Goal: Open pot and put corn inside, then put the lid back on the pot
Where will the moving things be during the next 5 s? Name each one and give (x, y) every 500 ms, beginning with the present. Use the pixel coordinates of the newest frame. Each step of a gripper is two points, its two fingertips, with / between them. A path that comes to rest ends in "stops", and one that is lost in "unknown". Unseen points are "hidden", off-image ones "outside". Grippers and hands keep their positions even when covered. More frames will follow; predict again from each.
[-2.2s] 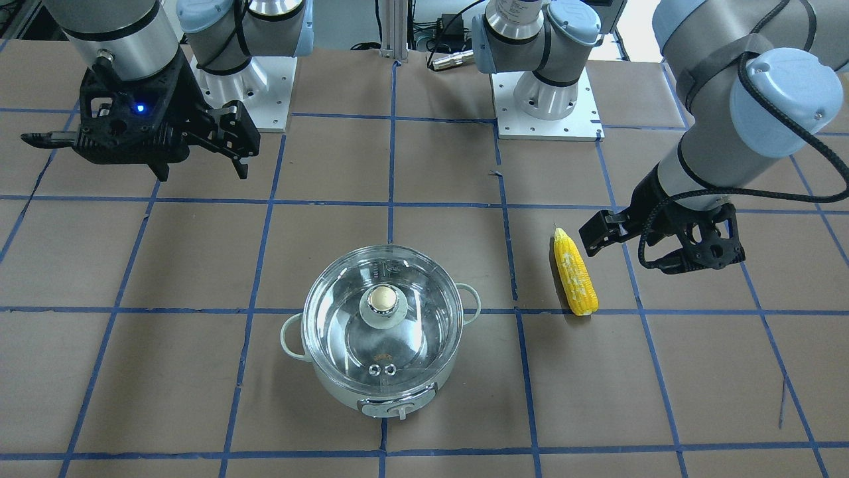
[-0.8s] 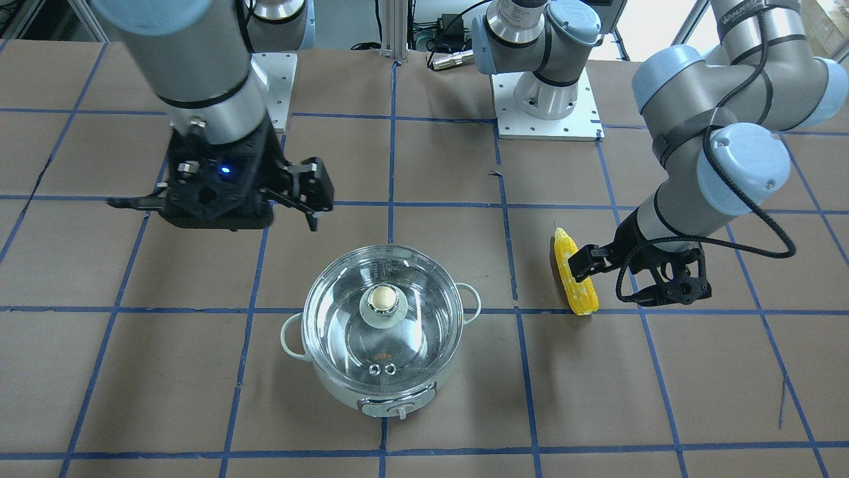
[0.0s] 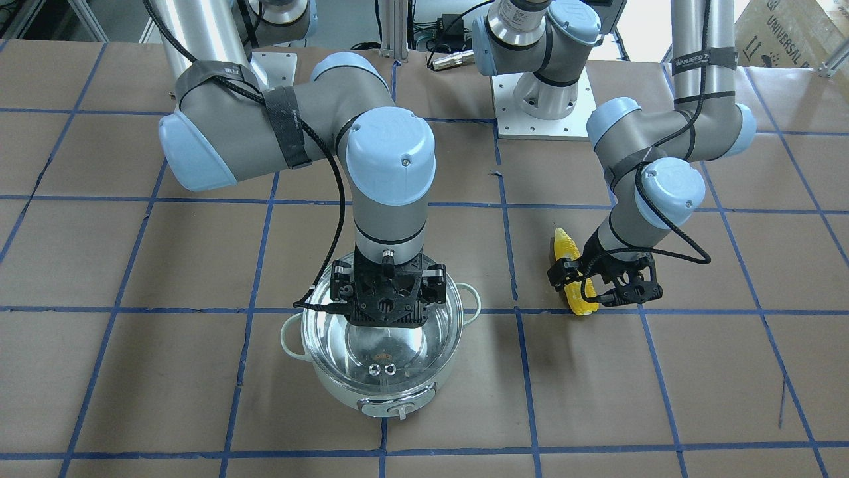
glass pot lid: (382, 316) (382, 316) (380, 317) (377, 320) (357, 316) (301, 325) (219, 343) (143, 360) stops
yellow corn cob: (574, 272) (574, 272) (574, 273) (574, 273) (590, 277) (566, 279) (512, 280) (459, 283) (429, 304) (398, 324) (384, 333)
robot's left gripper: (602, 279)/(558, 286) (597, 279)/(554, 285) (595, 278)/(554, 283) (590, 286)/(566, 289) (600, 292)/(591, 294) (614, 287)/(607, 289) (585, 284)/(577, 286) (472, 300)/(464, 302) (416, 310)/(407, 312) (405, 333)/(396, 336) (410, 332)/(376, 342)
robot's right gripper: (418, 307)/(360, 305) (418, 311)/(360, 309) (410, 304)/(358, 302) (395, 310)/(363, 309) (391, 300)/(357, 299) (303, 316)/(265, 318) (176, 345)/(140, 349) (151, 351)/(117, 356) stops

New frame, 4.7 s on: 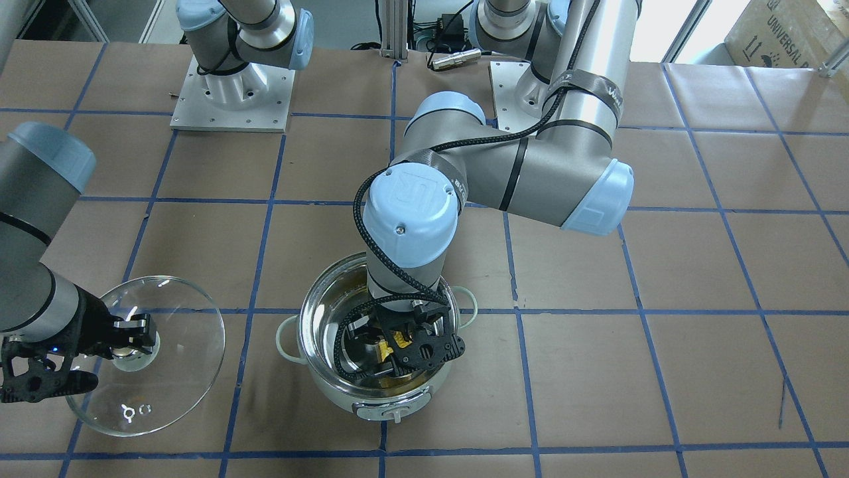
glass pot lid: (145, 356) (143, 357) (181, 344) (243, 322) (312, 306) (347, 312) (376, 317) stops
robot's left gripper: (402, 338)/(393, 340) (418, 327)/(366, 343) (452, 338)/(392, 349) (554, 333)/(492, 339) (618, 277)/(558, 280) (632, 242)/(572, 246) (627, 250)/(568, 254) (627, 248)/(568, 252) (630, 242)/(570, 248) stops
robot's right gripper: (152, 348)/(118, 352) (149, 349)/(115, 354) (141, 350)/(104, 355) (229, 312)/(190, 318) (349, 279)/(313, 282) (388, 288)/(354, 289) (392, 303)/(359, 304) stops

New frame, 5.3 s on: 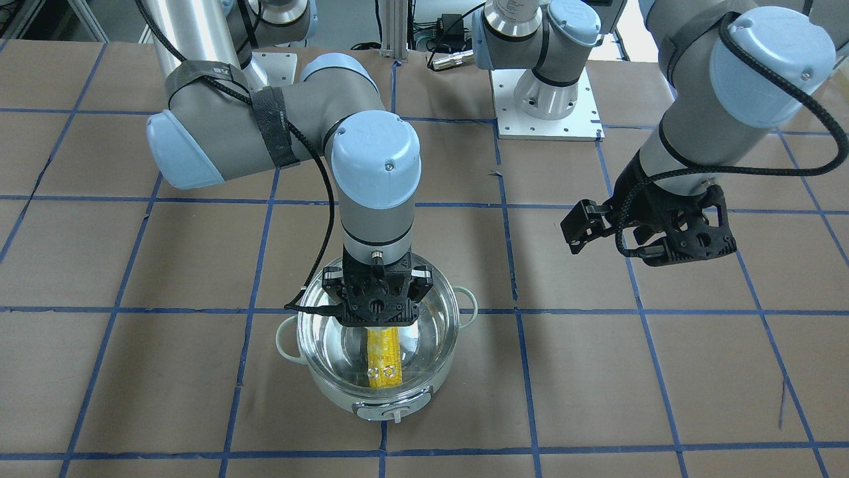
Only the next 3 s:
robot's right gripper: (396, 308)/(364, 308) (401, 307)/(356, 308) (374, 286)/(310, 287) (264, 219)/(191, 228) (240, 188)/(171, 194) (243, 192)/(173, 199) (243, 195)/(173, 201)

